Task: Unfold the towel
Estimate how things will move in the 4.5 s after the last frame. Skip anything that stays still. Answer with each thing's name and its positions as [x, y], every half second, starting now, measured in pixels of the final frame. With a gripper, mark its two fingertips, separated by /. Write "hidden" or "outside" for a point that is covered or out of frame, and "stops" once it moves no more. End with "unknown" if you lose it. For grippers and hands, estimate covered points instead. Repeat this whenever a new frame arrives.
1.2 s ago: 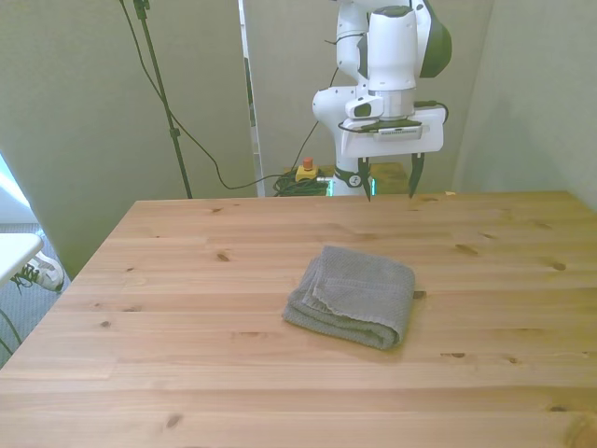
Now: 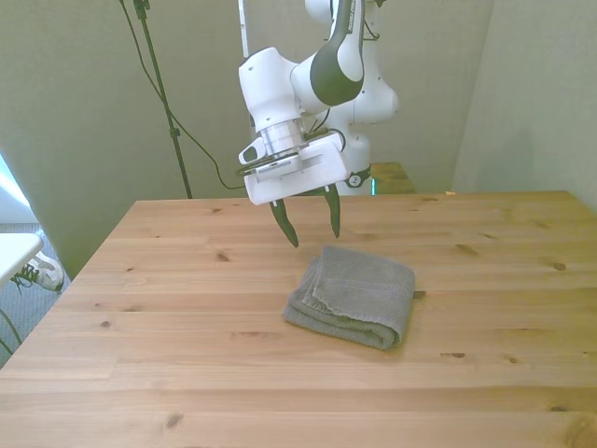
gray towel: [353, 298] [353, 298] [353, 298] [354, 298] [354, 297] [354, 289] [368, 286] [423, 316] [444, 330] [454, 338]
gripper: [297, 242]/[334, 234] [317, 255]/[355, 245] [322, 257]/[360, 247] [326, 255]/[352, 248] [332, 251]/[342, 248] [349, 222]/[350, 222] [403, 205]/[403, 205] [523, 264]/[523, 264] [576, 305]/[576, 305] [589, 282]/outside

